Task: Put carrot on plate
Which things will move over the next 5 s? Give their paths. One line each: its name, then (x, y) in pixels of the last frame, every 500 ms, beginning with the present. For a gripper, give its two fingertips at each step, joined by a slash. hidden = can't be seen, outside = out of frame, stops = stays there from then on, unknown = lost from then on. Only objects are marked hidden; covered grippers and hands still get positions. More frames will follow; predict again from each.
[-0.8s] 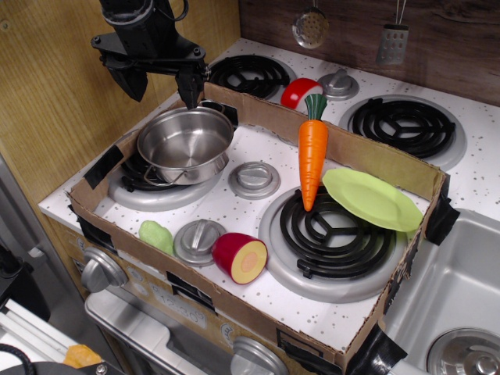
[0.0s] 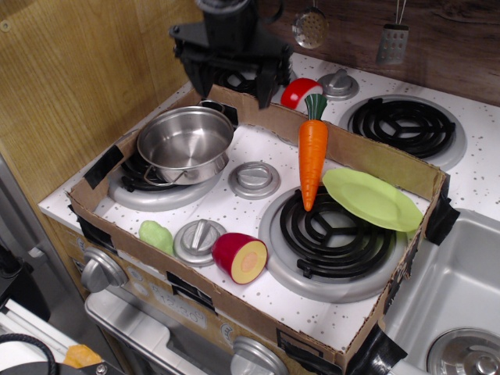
orange toy carrot: (312, 151) (312, 151) (312, 151) (311, 151) (309, 151) (302, 144) (307, 124) (347, 127) (373, 170) (380, 181) (384, 189)
black robot gripper: (203, 97)/(264, 109) (264, 105)/(332, 111) (295, 114)/(361, 125) (293, 130)/(356, 142) (270, 151)/(327, 160) (275, 154)/(322, 162) (284, 135)/(325, 144) (320, 145)/(367, 151) (348, 194)/(396, 194) (356, 199)/(406, 198) (361, 171)/(426, 170)

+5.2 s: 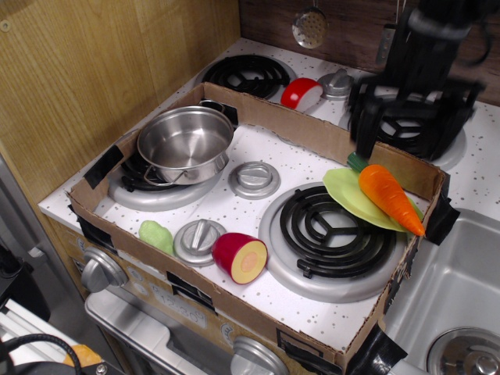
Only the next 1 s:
black robot gripper: (362, 159)/(434, 159) (383, 136)/(456, 145) (367, 116)/(437, 126)

